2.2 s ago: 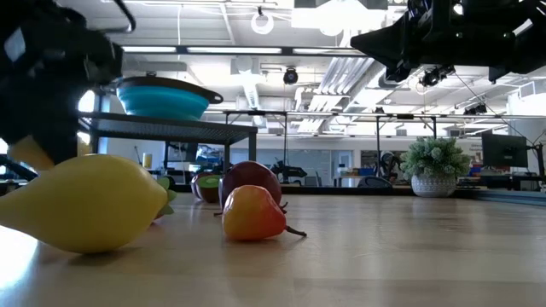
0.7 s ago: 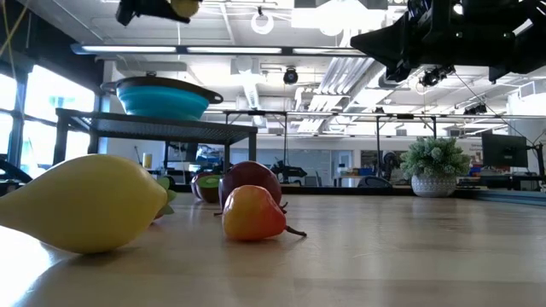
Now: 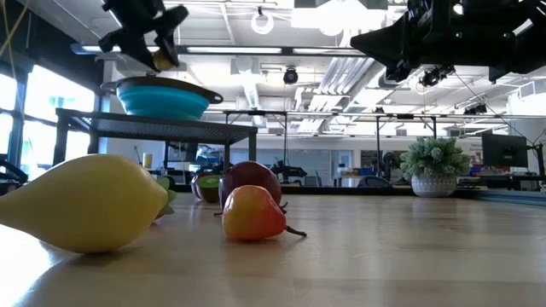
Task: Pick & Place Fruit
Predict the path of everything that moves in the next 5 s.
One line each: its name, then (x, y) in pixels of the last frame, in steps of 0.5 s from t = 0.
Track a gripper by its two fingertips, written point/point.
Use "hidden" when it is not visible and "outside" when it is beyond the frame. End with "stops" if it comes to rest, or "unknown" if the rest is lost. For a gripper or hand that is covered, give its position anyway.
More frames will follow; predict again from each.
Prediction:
robot's left gripper: (162, 71)/(177, 67) (153, 95)/(169, 96) (154, 95)/(172, 95) (165, 82)/(181, 75) (192, 60)/(203, 39) (192, 32)/(199, 3) outside (112, 72)/(100, 48) (82, 129)/(67, 129) (92, 144)/(69, 155) (96, 144)/(75, 154)

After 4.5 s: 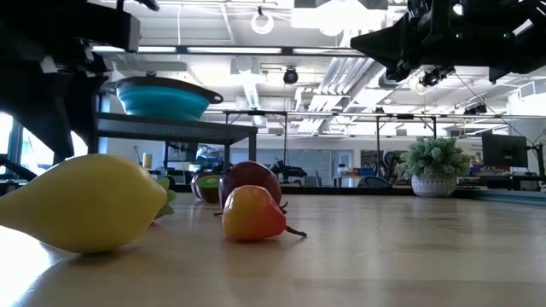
robot's left gripper: (93, 144)/(70, 155) (96, 144)/(75, 154) (90, 166)/(67, 179) (101, 163)/(79, 178) (110, 181)/(92, 194) (108, 182)/(92, 194) (105, 184)/(96, 191) (108, 183)/(100, 189) (98, 198)/(90, 205) stops

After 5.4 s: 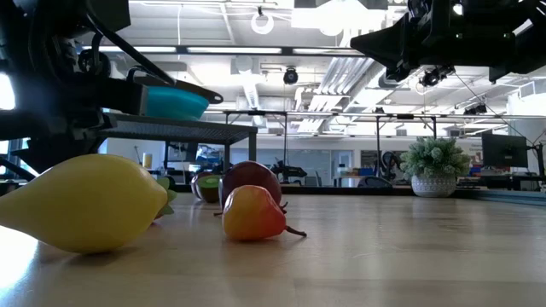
small red cherry: hidden (64, 162) (131, 42) (172, 0) (167, 38) (157, 63) hidden hidden hidden hidden hidden
robot's left gripper: (86, 206)/(85, 206) (107, 166)/(107, 166) (167, 37)/(167, 37) outside (181, 46)/(181, 46) (165, 71)/(165, 71) (165, 74)/(165, 74) (164, 74)/(167, 75) (169, 75)/(170, 76) (195, 69)/(196, 69) (194, 35)/(194, 34)

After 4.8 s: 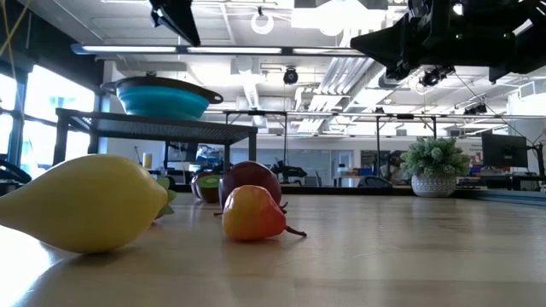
robot's left gripper: (197, 48)/(198, 47) (174, 18)/(174, 16) (117, 55)/(117, 53) (63, 108)/(63, 108) (56, 124)/(56, 124) (53, 126)/(59, 123) (56, 126)/(71, 120) (55, 139)/(74, 135) (58, 146)/(79, 144) (60, 163)/(85, 164) (60, 175)/(84, 180)

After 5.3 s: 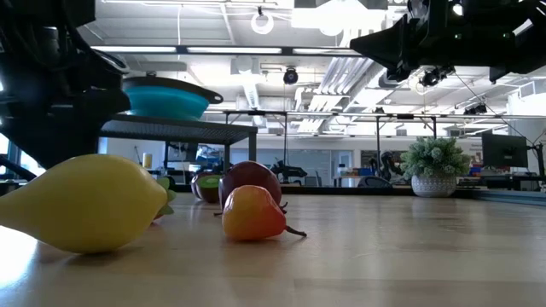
red strawberry: hidden hidden hidden hidden hidden hidden (111, 140) (139, 99) (168, 57) (183, 39) (174, 60)
robot's left gripper: (64, 175)/(88, 180) (65, 177)/(90, 181) (65, 180)/(88, 186) (70, 181)/(82, 184) (76, 182)/(77, 182) (73, 184)/(73, 184) (88, 125)/(88, 125) (139, 17)/(139, 17) outside (170, 34)/(171, 34) (162, 55)/(162, 55)

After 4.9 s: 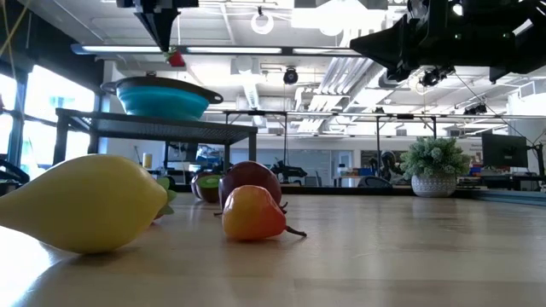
robot's left gripper: (164, 52)/(164, 52) (160, 58)/(160, 58) (141, 87)/(141, 87) (143, 86)/(145, 87) (143, 83)/(145, 84) (155, 71)/(155, 71) (169, 63)/(169, 63) (164, 15)/(164, 14) outside outside (106, 47)/(106, 47)

